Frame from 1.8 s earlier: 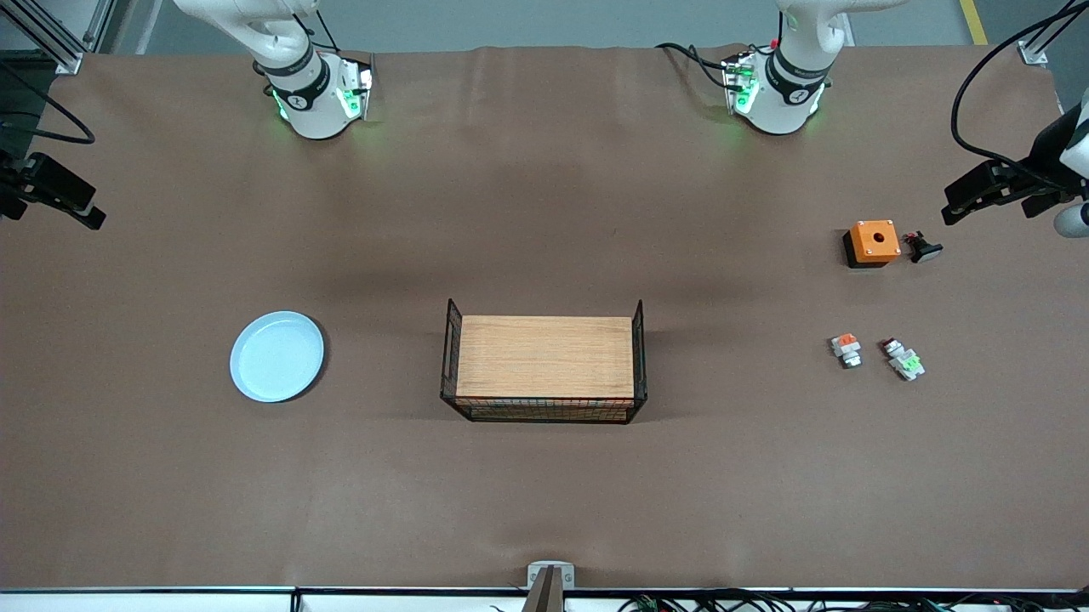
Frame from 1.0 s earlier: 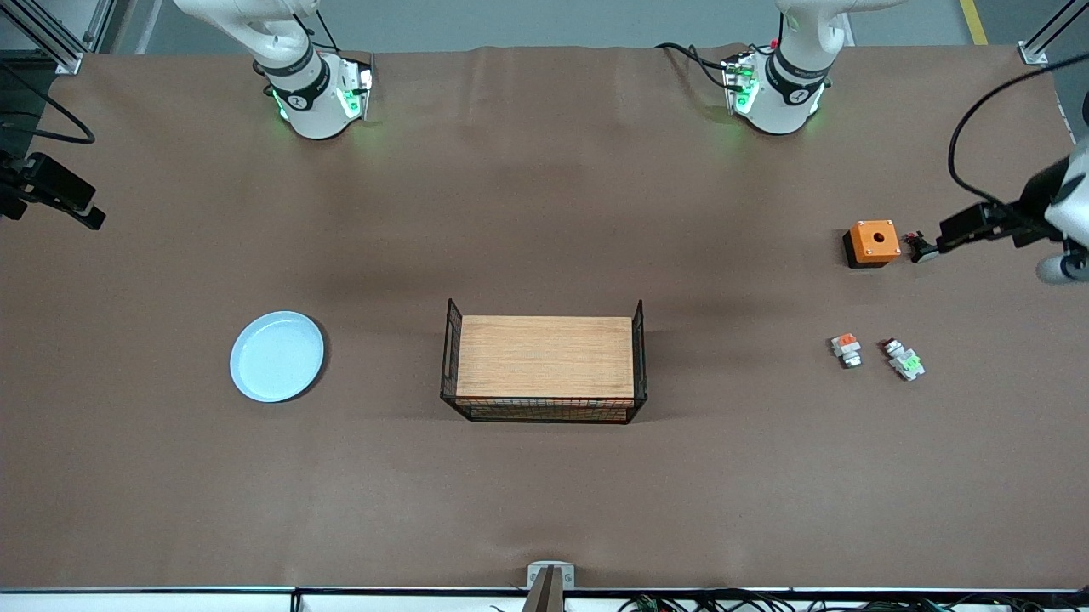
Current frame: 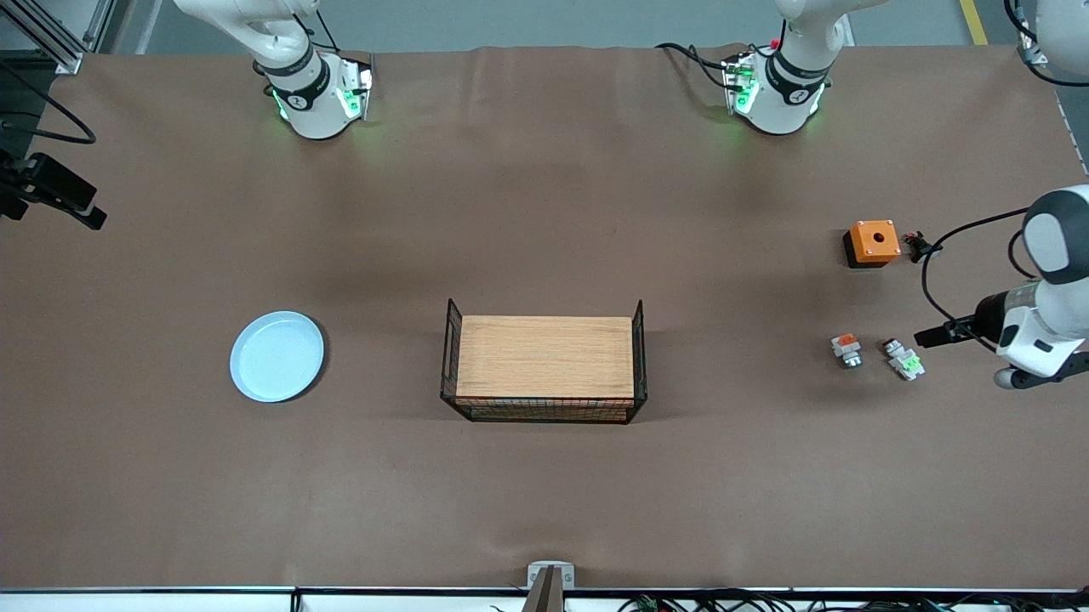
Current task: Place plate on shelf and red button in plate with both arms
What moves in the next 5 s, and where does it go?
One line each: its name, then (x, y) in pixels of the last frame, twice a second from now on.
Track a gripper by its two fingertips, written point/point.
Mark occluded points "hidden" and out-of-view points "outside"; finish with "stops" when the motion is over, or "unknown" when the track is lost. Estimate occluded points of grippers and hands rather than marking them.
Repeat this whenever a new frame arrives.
light blue plate: (277, 357) (277, 357) (277, 357) (277, 357) (277, 357) (277, 357) (277, 357) (277, 357) (278, 357) (284, 357) (283, 329)
white and green push button: (904, 359) (904, 359) (904, 359) (904, 359) (907, 361) (909, 357) (887, 348) (867, 342) (858, 338) (863, 333) (868, 333)
robot's left gripper: (921, 340)/(966, 326) (893, 352)/(930, 337) (891, 356)/(921, 339) (891, 362)/(918, 346) (892, 364)/(906, 354) (892, 361)/(909, 352) (868, 348)/(888, 341) (848, 341)/(869, 336) (838, 339)/(860, 334) (843, 332)/(865, 327) (847, 328)/(870, 323)
robot's right gripper: (26, 214)/(99, 223) (61, 221)/(132, 229) (113, 236)/(181, 240) (139, 273)/(197, 281) (170, 306)/(220, 313) (185, 335)/(230, 339) (211, 337)/(251, 344) (223, 346)/(254, 351) (232, 350)/(249, 353) (239, 352)/(244, 352) (237, 357)/(239, 357)

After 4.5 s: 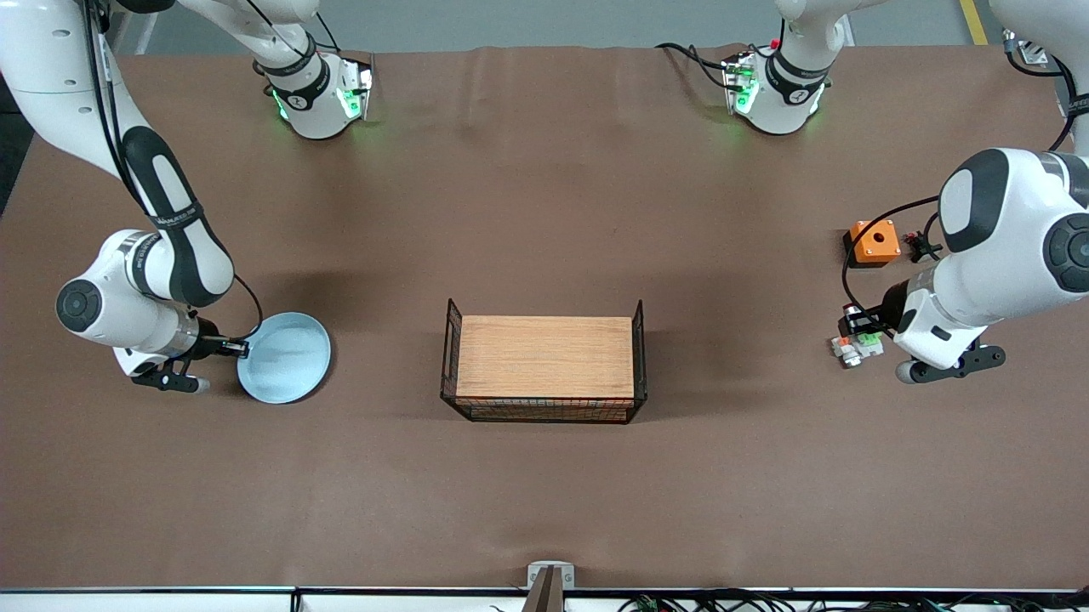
light blue plate: (284, 357) (283, 328) (282, 298) (281, 269) (401, 192) (496, 188) (535, 236) (544, 272) (543, 301) (542, 330) (541, 347)
white and green push button: (863, 333) (868, 333) (873, 333) (878, 333) (881, 337) (879, 338) (876, 338) (879, 336) (884, 332) (889, 328) (884, 317)
robot's left gripper: (843, 332)/(865, 327) (847, 328)/(870, 323) (850, 328)/(873, 323) (856, 331)/(879, 326) (857, 333)/(880, 328) (856, 338)/(879, 333) (854, 338)/(877, 334) (855, 339)/(878, 335) (853, 335)/(877, 331) (863, 328)/(887, 323) (867, 318)/(892, 313)
robot's right gripper: (239, 352)/(244, 352) (236, 357)/(238, 357) (221, 339)/(222, 339) (219, 260)/(221, 260) (346, 149)/(348, 150) (478, 127)/(479, 128) (530, 185)/(530, 187) (551, 211)/(551, 212) (533, 257)/(533, 258) (538, 285)/(538, 287) (539, 291)/(539, 294)

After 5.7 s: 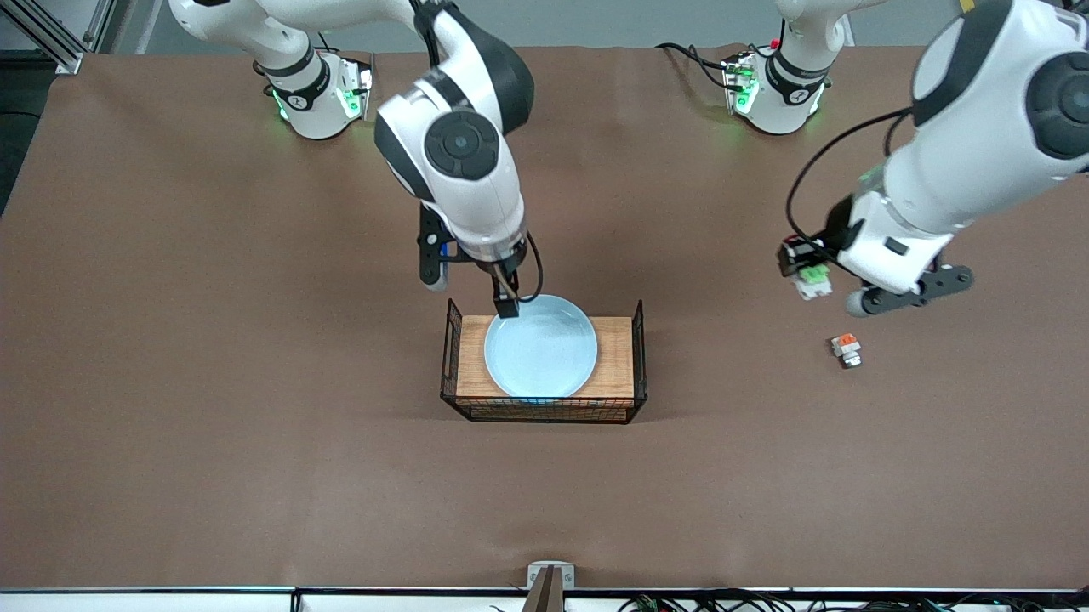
white and green push button: (807, 270) (695, 289) (583, 308) (546, 325) (544, 341) stops
robot's left gripper: (785, 270)/(810, 263) (672, 270)/(695, 261) (559, 310)/(577, 297) (534, 331)/(549, 316) (539, 354)/(570, 323) (627, 346)/(666, 306) (771, 324)/(823, 291) (830, 322)/(892, 301) (899, 279)/(972, 267) (916, 262)/(989, 251) (900, 229)/(973, 218)
robot's right gripper: (508, 252)/(512, 305) (411, 183)/(439, 236) (281, 163)/(327, 204) (173, 182)/(229, 205) (104, 200)/(165, 212) (59, 198)/(129, 204) (21, 196)/(96, 199) stops

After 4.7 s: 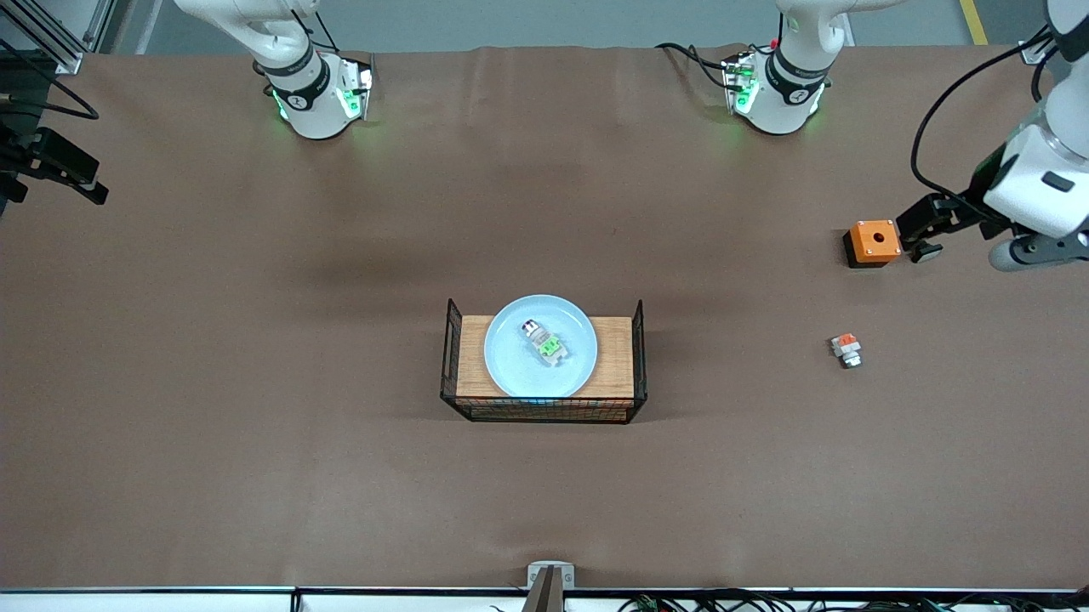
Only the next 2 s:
robot's left gripper: (906, 245)/(979, 234) (892, 225)/(962, 215) (884, 222)/(954, 213) (871, 212)/(936, 204) (887, 181)/(955, 172)

